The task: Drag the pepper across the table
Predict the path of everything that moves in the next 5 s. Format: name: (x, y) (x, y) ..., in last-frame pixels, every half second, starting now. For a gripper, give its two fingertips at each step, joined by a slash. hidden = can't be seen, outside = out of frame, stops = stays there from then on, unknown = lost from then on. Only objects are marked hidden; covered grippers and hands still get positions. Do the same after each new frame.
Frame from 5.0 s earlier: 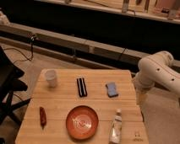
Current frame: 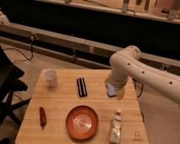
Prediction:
robot's right gripper: (118, 99)/(106, 84) (112, 99)/(100, 84) (111, 99)/(98, 84) (112, 98)/(99, 84) (109, 98)/(95, 84) (106, 98)/(91, 83) (103, 97)/(87, 84) (103, 96)/(86, 84) (98, 96)/(81, 85) (92, 95)/(73, 86) (85, 96)/(66, 88)

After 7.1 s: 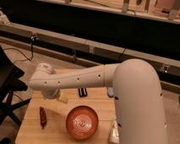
robot's right gripper: (66, 103)/(47, 100) (65, 104)/(46, 101) (64, 105)/(45, 101) (59, 107)/(39, 106) (48, 112)/(26, 113) (54, 111)/(33, 112) (54, 112)/(33, 113) (55, 113)/(34, 114) (57, 112)/(37, 113) stops

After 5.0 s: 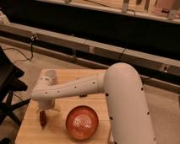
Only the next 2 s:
robot's right gripper: (59, 112)/(38, 113) (54, 113)/(33, 115) (50, 115)/(36, 117) (44, 116)/(42, 116) (47, 114)/(45, 114)

